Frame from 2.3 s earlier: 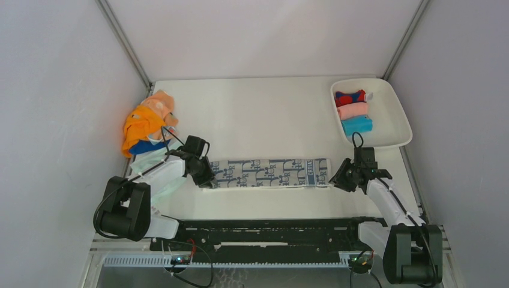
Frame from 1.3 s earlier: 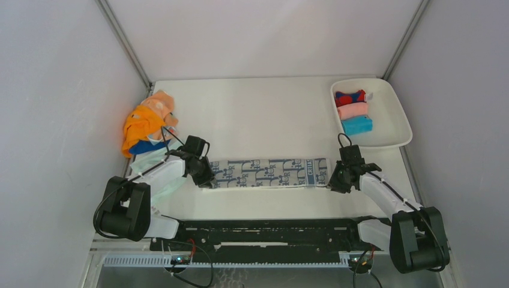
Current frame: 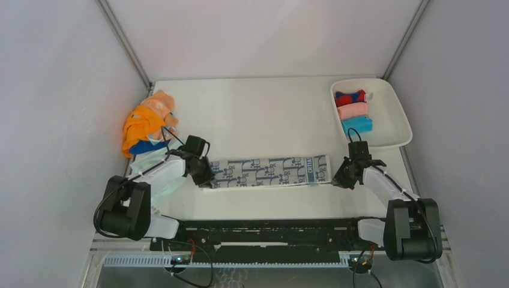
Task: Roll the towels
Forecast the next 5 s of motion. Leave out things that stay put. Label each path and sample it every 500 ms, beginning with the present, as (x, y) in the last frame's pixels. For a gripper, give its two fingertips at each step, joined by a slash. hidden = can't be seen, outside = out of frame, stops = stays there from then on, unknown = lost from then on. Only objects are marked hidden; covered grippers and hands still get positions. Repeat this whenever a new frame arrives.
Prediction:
robot's left gripper: (212, 185)/(215, 183) (212, 185)/(216, 183) (212, 185)/(216, 183) (212, 185)/(216, 183) (212, 186)/(216, 184) (212, 186)/(216, 184) (209, 186)/(214, 184) (213, 161)/(218, 158) (212, 167)/(216, 165) (211, 170)/(215, 167) (207, 165)/(211, 163)
robot's right gripper: (334, 183)/(335, 184) (337, 181)/(339, 182) (331, 178)/(335, 180) (329, 179)/(331, 180) (334, 177)/(334, 177) (335, 185)/(336, 186) (332, 175)/(336, 177) (315, 155)/(320, 158) (318, 159)/(322, 162) (321, 158)/(327, 161) (322, 164)/(331, 167)

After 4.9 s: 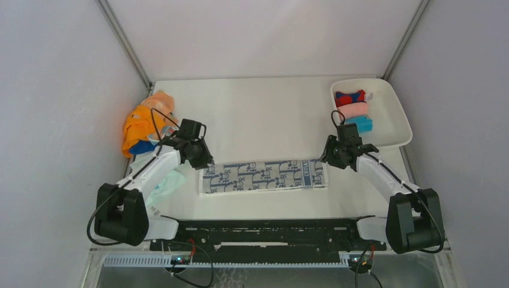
blue and white patterned towel: (263, 177) (263, 177) (263, 178) (269, 176) (277, 173) (285, 170) (275, 170) (267, 172) (263, 173) stops
robot's left gripper: (208, 165)/(213, 163) (204, 173)/(208, 171) (203, 175)/(207, 172) (184, 172)/(198, 165) (181, 175)/(197, 166) (191, 177)/(207, 168) (205, 178)/(219, 168) (217, 181)/(226, 173) (227, 181)/(230, 179) (230, 181)/(231, 180) (232, 182)/(233, 182)
robot's right gripper: (321, 160)/(330, 163) (321, 172)/(331, 175) (322, 173)/(331, 175) (319, 174)/(327, 175) (323, 174)/(324, 174) (343, 156)/(343, 156) (302, 152)/(302, 152) (268, 157)/(269, 157) (252, 166)/(252, 165) (243, 175)/(243, 174) (241, 176)/(241, 176)

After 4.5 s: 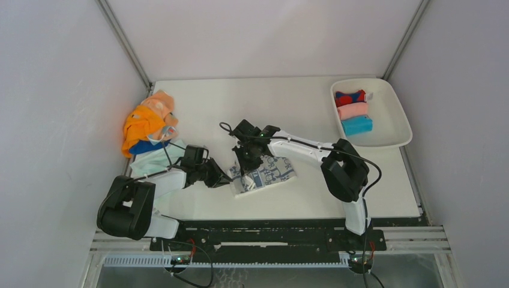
robot's left gripper: (231, 181)/(231, 180) (232, 182)/(233, 182) (232, 183)/(234, 180) (216, 187)/(223, 182) (227, 180)/(235, 175) (235, 178)/(240, 175) (236, 174)/(236, 174) (230, 177)/(230, 177) (222, 178)/(225, 176) (229, 167)/(233, 165) (232, 166)/(235, 164)
robot's right gripper: (243, 175)/(243, 175) (241, 176)/(241, 176) (239, 180)/(242, 179) (249, 170)/(255, 168) (276, 168)/(281, 168) (277, 166)/(281, 166) (278, 167)/(283, 167) (281, 174)/(286, 174) (279, 172)/(283, 173) (274, 157)/(279, 158) (270, 151)/(275, 154)

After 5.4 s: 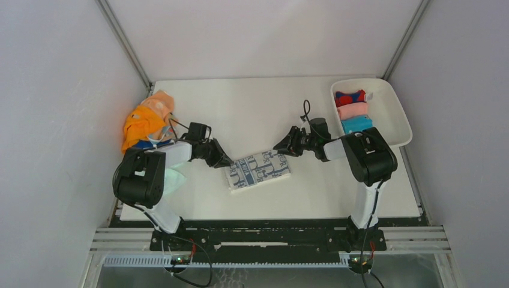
blue and white patterned towel: (257, 170) (254, 171) (254, 171) (250, 168) (250, 167) (251, 166) (250, 165) (250, 165) (250, 165) (256, 160) (258, 158)
robot's left gripper: (230, 164)/(232, 162) (228, 162)/(231, 161) (230, 186)/(232, 185) (224, 167)/(226, 165) (223, 157)/(227, 155) (231, 152)/(234, 150) (241, 138)/(245, 138) (203, 141)/(215, 137) (222, 165)/(233, 161) (224, 165)/(234, 161) (237, 173)/(246, 168)
robot's right gripper: (275, 147)/(279, 150) (272, 153)/(275, 156) (274, 171)/(277, 173) (265, 180)/(269, 181) (266, 153)/(270, 154) (272, 168)/(275, 170) (259, 186)/(264, 185) (256, 149)/(262, 148) (247, 145)/(251, 146) (262, 139)/(266, 142) (260, 157)/(263, 158)

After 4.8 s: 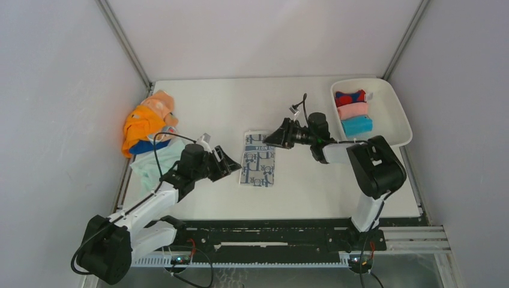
blue and white patterned towel: (258, 158) (258, 158) (258, 158) (257, 157) (250, 160) (252, 159) (254, 158) (254, 159) (252, 163) (251, 168) (250, 170)
robot's left gripper: (231, 171)/(240, 166) (241, 175)/(250, 169) (244, 178)/(251, 173) (239, 176)/(247, 171) (209, 171)/(223, 163) (210, 186)/(223, 174) (217, 193)/(224, 179) (215, 194)/(222, 178) (217, 194)/(225, 178) (222, 191)/(228, 179) (228, 185)/(229, 182)
robot's right gripper: (263, 141)/(266, 143) (262, 181)/(265, 183) (259, 182)/(262, 183) (258, 183)/(264, 178) (249, 184)/(254, 173) (246, 193)/(250, 178) (247, 193)/(250, 181) (247, 189)/(249, 182) (248, 188)/(248, 188) (248, 194)/(248, 193) (247, 195)/(247, 195)

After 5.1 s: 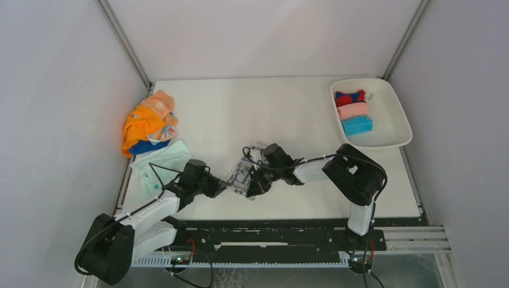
robot's left gripper: (228, 184)/(228, 184) (228, 183)/(228, 183) (227, 184)/(227, 184) (227, 186)/(227, 186) (224, 188)/(228, 182) (221, 183)/(226, 173) (226, 193)/(231, 183) (230, 194)/(236, 185) stops
robot's right gripper: (247, 195)/(247, 195) (237, 193)/(242, 183) (238, 202)/(241, 192) (241, 205)/(245, 196) (245, 198)/(245, 197) (251, 194)/(251, 194) (252, 193)/(252, 193) (252, 193)/(252, 193) (252, 193)/(252, 193) (250, 190)/(253, 187) (248, 196)/(252, 187)

